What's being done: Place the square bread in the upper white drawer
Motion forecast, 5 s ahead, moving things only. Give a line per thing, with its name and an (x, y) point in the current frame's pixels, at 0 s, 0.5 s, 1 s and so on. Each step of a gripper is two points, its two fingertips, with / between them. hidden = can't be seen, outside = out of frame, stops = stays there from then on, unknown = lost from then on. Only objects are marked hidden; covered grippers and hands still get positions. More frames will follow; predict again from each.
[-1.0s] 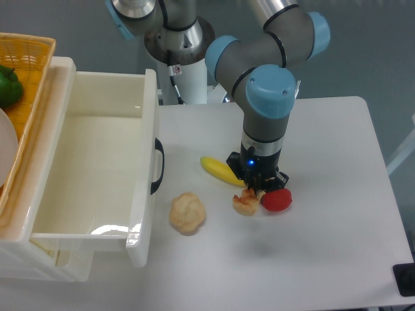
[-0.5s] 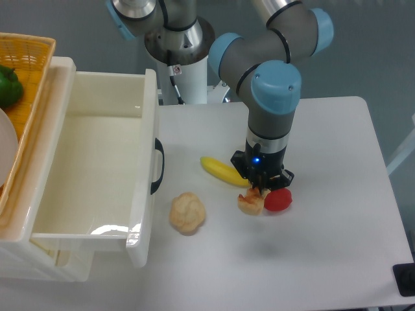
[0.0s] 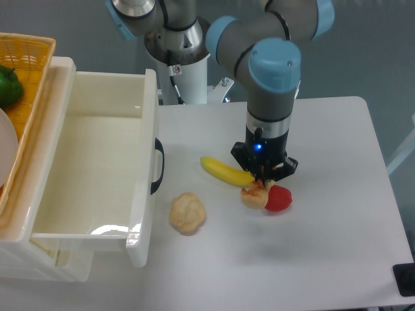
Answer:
square bread slice: (257, 193) (256, 175) (244, 161) (204, 159) (160, 158) (115, 158) (117, 159) (115, 161) (113, 163) (113, 167) (122, 168)
gripper: (261, 185)/(261, 185) (258, 170)/(258, 170) (251, 152)/(251, 152) (186, 155)/(186, 155) (144, 154)/(144, 154) (121, 152)/(117, 151) (126, 155)/(98, 149) (121, 155)/(88, 147) (122, 158)/(82, 148) (122, 162)/(82, 151) (129, 164)/(87, 152)

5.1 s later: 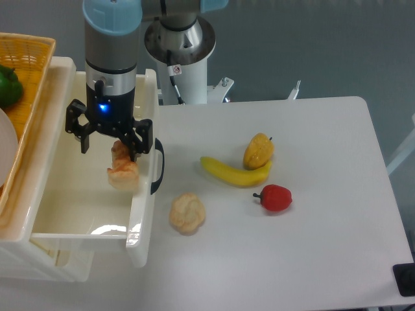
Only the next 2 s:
square bread slice: (124, 168) (106, 218) stops
gripper: (132, 163)/(88, 152) (135, 162)/(90, 151) (138, 161)/(93, 150) (184, 156)/(139, 146) (234, 152)/(191, 143)

